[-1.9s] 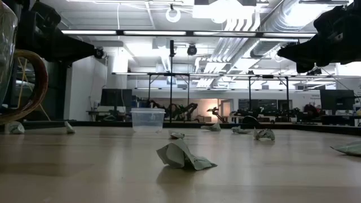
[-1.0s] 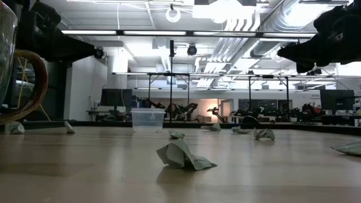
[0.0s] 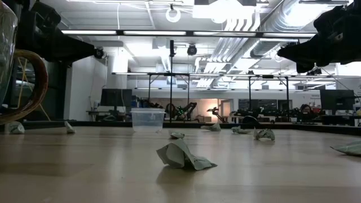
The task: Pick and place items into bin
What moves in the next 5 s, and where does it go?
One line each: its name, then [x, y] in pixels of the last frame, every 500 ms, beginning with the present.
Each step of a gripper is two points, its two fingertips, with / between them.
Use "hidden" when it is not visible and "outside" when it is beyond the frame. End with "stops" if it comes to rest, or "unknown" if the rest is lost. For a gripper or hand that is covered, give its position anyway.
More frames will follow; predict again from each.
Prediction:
robot's right gripper: [279, 53]/[279, 54] [279, 53]/[279, 54] [279, 54]/[279, 54] [279, 53]/[279, 54] [279, 53]/[279, 53] [277, 44]/[277, 44] [270, 60]/[270, 64] [251, 65]/[253, 68] [237, 98]/[240, 99] [232, 126]/[235, 125] [235, 135]/[236, 133]

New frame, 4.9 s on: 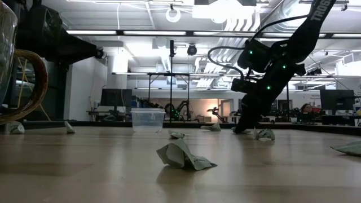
small crumpled paper: [241, 130] [235, 126] [253, 99] [329, 72] hidden hidden hidden hidden hidden hidden hidden
robot's right gripper: [235, 135]/[236, 133] [227, 126]/[227, 126] [247, 100]/[247, 100] [326, 77]/[326, 77] outside outside [266, 72]/[268, 74] [216, 79]/[220, 81] [212, 114]/[213, 113] [213, 129]/[213, 127] [214, 129]/[214, 128]

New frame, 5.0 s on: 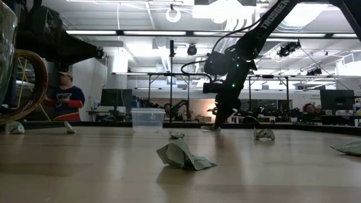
small crumpled paper: [212, 127] [201, 120] [157, 86] [154, 100] [151, 114] [148, 127] stops
crumpled paper ball: [264, 134] [264, 134] [264, 134] [264, 134] [264, 134] [264, 134] [264, 134] [264, 134] [263, 134] [227, 127] [153, 86]
robot's right gripper: [214, 129]/[214, 128] [202, 120]/[202, 120] [161, 88]/[161, 88] [153, 94]/[153, 94] [152, 93]/[152, 93] [153, 85]/[154, 87] [236, 114]/[232, 120] [270, 133]/[263, 136] [267, 136]/[262, 137] [225, 128]/[224, 129] [151, 87]/[151, 87]

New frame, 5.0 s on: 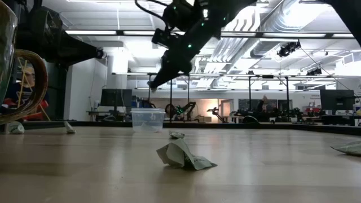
crumpled paper ball: [153, 86] [144, 103] [146, 123] [146, 127] stops
small crumpled paper: [177, 135] [177, 135] [177, 135] [177, 135] [177, 135] [177, 135] [170, 133] [161, 130] [153, 126] stops
robot's right gripper: [151, 87]/[151, 87] [146, 99]/[146, 98] [163, 76]/[155, 83] [173, 119]/[165, 118] [171, 125]/[164, 124] [172, 133]/[169, 133] [143, 88]/[143, 88] [150, 90]/[151, 90] [155, 78]/[154, 79] [266, 82]/[246, 99] [332, 98]/[302, 106]

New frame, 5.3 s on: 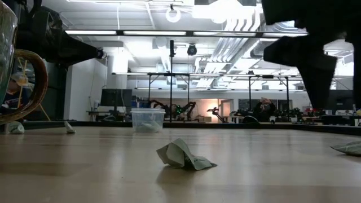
flat crumpled paper: [351, 149] [351, 149] [344, 122] [335, 89] [360, 81] hidden hidden hidden hidden hidden hidden
robot's right gripper: [359, 109]/[318, 111] outside/[337, 147] [354, 154]/[349, 153] [330, 93]/[329, 93] outside outside outside/[346, 72] outside outside outside outside

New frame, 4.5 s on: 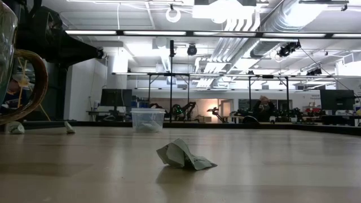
crumpled printed paper: [184, 156] [184, 156] [184, 156] [184, 156] [184, 156] [184, 156] [215, 137] [266, 106] [317, 75] hidden hidden
robot's right gripper: outside outside outside outside [349, 63]/[338, 61] [203, 31]/[194, 45] [194, 151]/[173, 147] [191, 157]/[189, 157] [297, 82]/[296, 82] outside outside

